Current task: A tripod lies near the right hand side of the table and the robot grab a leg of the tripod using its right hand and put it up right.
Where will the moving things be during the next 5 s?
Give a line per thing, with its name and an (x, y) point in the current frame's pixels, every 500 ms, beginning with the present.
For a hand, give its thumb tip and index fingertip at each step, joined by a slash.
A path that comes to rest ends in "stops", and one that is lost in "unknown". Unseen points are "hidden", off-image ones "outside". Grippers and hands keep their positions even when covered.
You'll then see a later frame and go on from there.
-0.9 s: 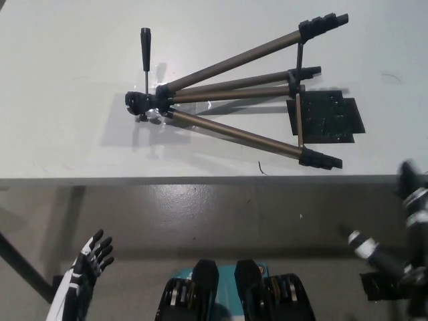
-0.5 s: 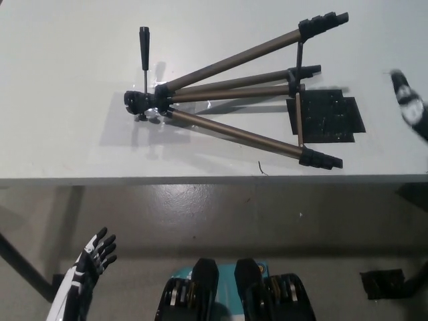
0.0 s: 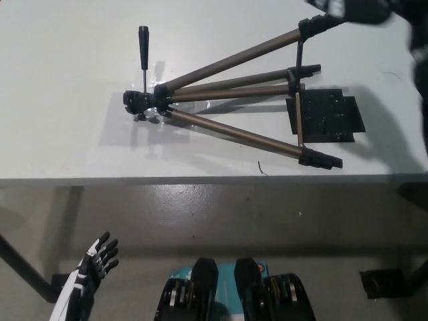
bronze and black tripod: (239, 94) (239, 94) (239, 94) (239, 95) (240, 94) (241, 93) (251, 37) (279, 3) (260, 32) (259, 45) (255, 45)
left robot hand: (88, 256)/(108, 234) (92, 259)/(111, 237) (95, 260)/(114, 240) (99, 261)/(119, 241) (102, 261)/(121, 241) (104, 262)/(122, 242) (106, 264)/(124, 245) (110, 270)/(128, 250) (110, 277)/(127, 257) (110, 286)/(126, 267) (110, 288)/(128, 268)
right robot hand: (304, 0)/(354, 0) (258, 21)/(274, 0) (245, 49)/(234, 0) (265, 69)/(247, 19) (274, 74)/(258, 44) (276, 71)/(261, 64) (296, 32)/(286, 3) (316, 3)/(322, 0) (295, 56)/(292, 43) (293, 76)/(290, 66) (271, 70)/(314, 26)

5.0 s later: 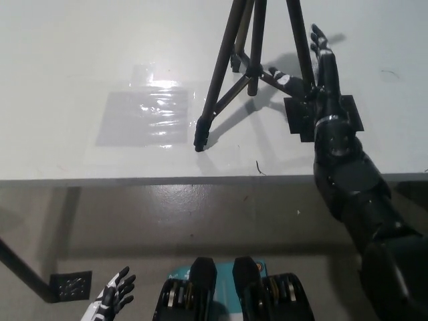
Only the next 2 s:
left robot hand: (110, 288)/(128, 268) (110, 289)/(128, 270) (110, 288)/(127, 270) (106, 281)/(124, 261) (102, 270)/(121, 249)
right robot hand: (271, 70)/(314, 26) (283, 52)/(336, 7) (304, 116)/(364, 59) (311, 227)/(368, 156) (296, 286)/(346, 215)

